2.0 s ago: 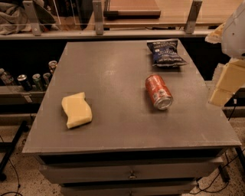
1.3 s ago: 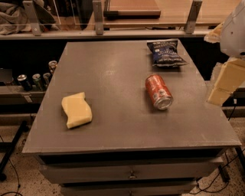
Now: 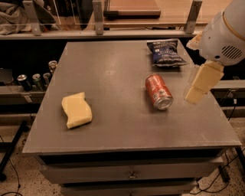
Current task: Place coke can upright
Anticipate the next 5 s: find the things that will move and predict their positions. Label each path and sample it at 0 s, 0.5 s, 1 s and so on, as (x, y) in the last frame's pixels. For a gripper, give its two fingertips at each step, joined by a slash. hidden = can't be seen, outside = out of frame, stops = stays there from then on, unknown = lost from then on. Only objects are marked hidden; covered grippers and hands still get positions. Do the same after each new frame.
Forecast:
robot gripper: (188, 101)/(188, 46) (177, 97)/(184, 49) (162, 91)/(181, 54) (150, 88)/(183, 61) (143, 88)/(186, 66) (140, 89)/(188, 69) (138, 90)/(188, 71) (139, 92)/(189, 72) (138, 93)/(188, 74) (140, 94)/(184, 78) (149, 95)/(173, 85)

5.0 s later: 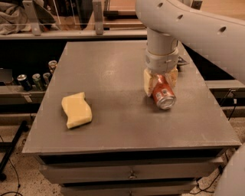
red coke can: (162, 91) (164, 89) (165, 87) (171, 82) (173, 77) (170, 74) (165, 70) (162, 69) (158, 68) (156, 67) (153, 69)
robot gripper: (149, 95)/(173, 85) (151, 93)/(174, 84) (153, 92)/(175, 82) (158, 86)/(180, 76) (159, 80)/(179, 70) (156, 76)/(172, 65) (152, 72)/(164, 61) (151, 70)/(160, 58) (149, 69)/(157, 57) (148, 71)/(155, 57) (146, 73)/(152, 58)

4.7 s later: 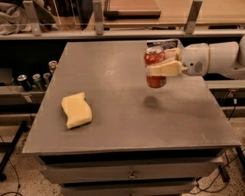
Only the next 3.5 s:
red coke can: (155, 67) (152, 69) (149, 72) (147, 74) (145, 75) (145, 78) (147, 82) (147, 82)
robot gripper: (147, 71)/(154, 57) (145, 75)/(151, 59) (143, 78)/(148, 61) (141, 81)/(146, 63) (140, 82)/(145, 64) (141, 87)/(144, 63) (149, 98)/(144, 54) (149, 98)/(145, 54)

